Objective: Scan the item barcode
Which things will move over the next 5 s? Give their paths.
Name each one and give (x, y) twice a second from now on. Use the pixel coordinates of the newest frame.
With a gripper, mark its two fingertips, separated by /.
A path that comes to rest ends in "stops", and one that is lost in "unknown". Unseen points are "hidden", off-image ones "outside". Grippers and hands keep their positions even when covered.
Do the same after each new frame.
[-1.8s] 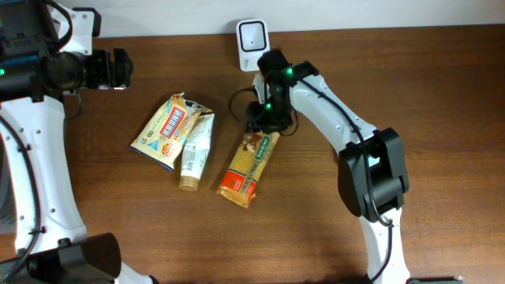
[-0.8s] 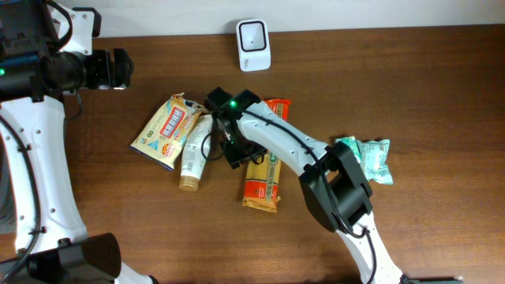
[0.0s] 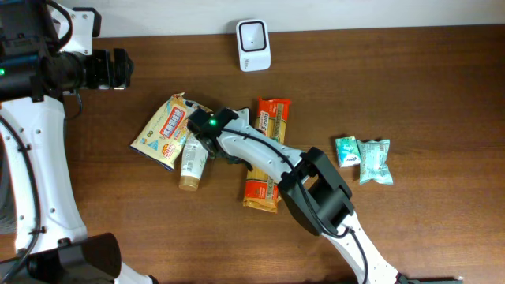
orange spaghetti packet: (267, 155) (262, 153) (258, 151) (253, 150) (244, 153) (262, 110) (266, 78) (253, 41) (241, 23) (249, 86) (249, 86)
right gripper: (249, 168)/(254, 142) (252, 157)/(257, 138) (254, 146)/(259, 133) (256, 135)/(262, 129) (250, 141)/(257, 118) (267, 105)/(273, 97) (267, 84)/(271, 77) (251, 46)/(255, 46) (238, 23)/(244, 29) (264, 67)/(276, 60) (256, 107)/(271, 92)

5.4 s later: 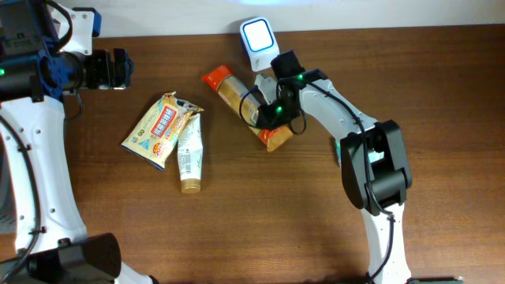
orange spaghetti packet: (248, 108) (341, 142) (330, 152) stops
white tube with gold cap: (190, 152) (190, 152) (190, 152) (190, 152) (190, 152) (190, 152) (190, 152) (190, 152) (189, 155) (226, 169) (255, 179)
right gripper: (257, 126)/(270, 112) (333, 148)/(359, 145) (280, 103)/(286, 82) (274, 76)/(278, 58) (274, 71)/(278, 53) (272, 74)/(274, 52) (286, 66)/(291, 43) (216, 110)/(223, 91) (188, 136)/(195, 118) (226, 150)/(232, 140) (248, 174)/(259, 168)

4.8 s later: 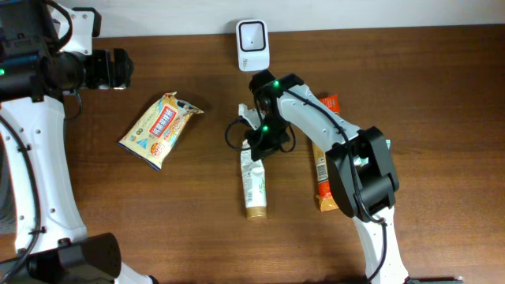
white tube with gold cap: (253, 179) (258, 178) (254, 150) (249, 143) (249, 143) (249, 143) (249, 143) (247, 144) (248, 145) (256, 149) (262, 150)
right gripper: (254, 159)/(260, 154) (240, 197)/(256, 189) (256, 171)/(276, 166) (246, 138)/(269, 135) (248, 131)/(273, 131) (248, 135)/(271, 135) (250, 133)/(268, 129) (259, 120)/(267, 103) (248, 144)/(261, 126) (253, 147)/(265, 136) (261, 149)/(268, 139)

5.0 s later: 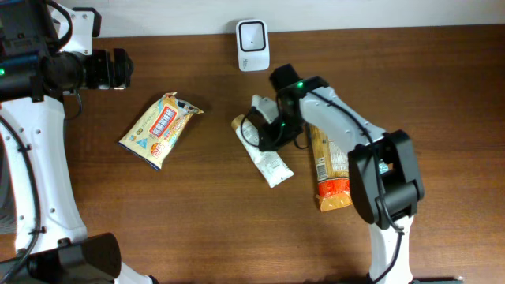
white tube with gold cap: (262, 151) (263, 145) (265, 70) (275, 41) (279, 36) (284, 56) (284, 145) (303, 171) stops
pale yellow snack bag: (159, 130) (159, 130) (159, 130) (159, 130) (159, 130) (159, 130) (159, 130) (159, 130) (159, 130) (159, 128) (196, 153)
right gripper: (261, 149)/(268, 139) (262, 150)/(268, 135) (269, 88)/(275, 82) (279, 49)/(286, 50) (284, 44)/(291, 44) (277, 59)/(289, 56) (276, 151)/(292, 149) (282, 162)/(301, 161) (196, 123)/(201, 111) (180, 120)/(184, 112) (224, 129)/(228, 119)

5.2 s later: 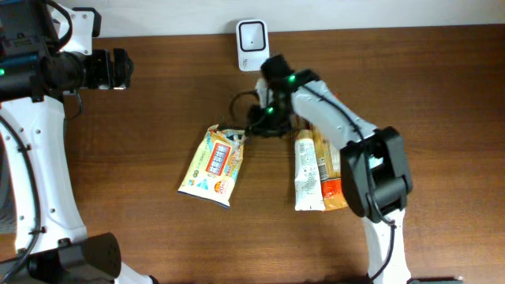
pale yellow snack bag: (215, 165) (215, 165) (215, 165) (215, 165) (215, 165) (235, 157) (260, 146) (285, 136) (246, 137) (228, 147) (226, 149)
right gripper: (246, 133)/(250, 122) (253, 130)/(258, 111) (253, 130)/(258, 109) (252, 129)/(257, 109) (252, 129)/(257, 109) (259, 131)/(265, 115) (267, 132)/(274, 123) (275, 134)/(284, 131) (248, 148)/(245, 138) (238, 141)/(245, 140) (222, 155)/(231, 154)

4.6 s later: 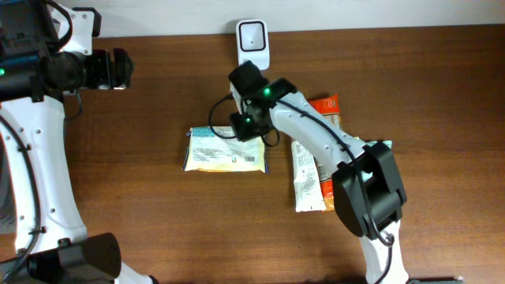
pale yellow snack bag: (226, 149) (226, 149) (231, 142) (237, 135) (240, 130) (240, 130) (232, 124) (262, 65) (272, 27) (264, 11) (330, 121)
right gripper: (238, 139)/(248, 140) (218, 159)/(227, 158) (226, 152)/(234, 147) (234, 144)/(241, 137) (277, 106)/(282, 84) (261, 133)/(266, 112) (248, 124)/(254, 116) (275, 80)/(278, 71) (279, 29)/(284, 31) (269, 13)/(276, 11) (341, 118)/(347, 113)

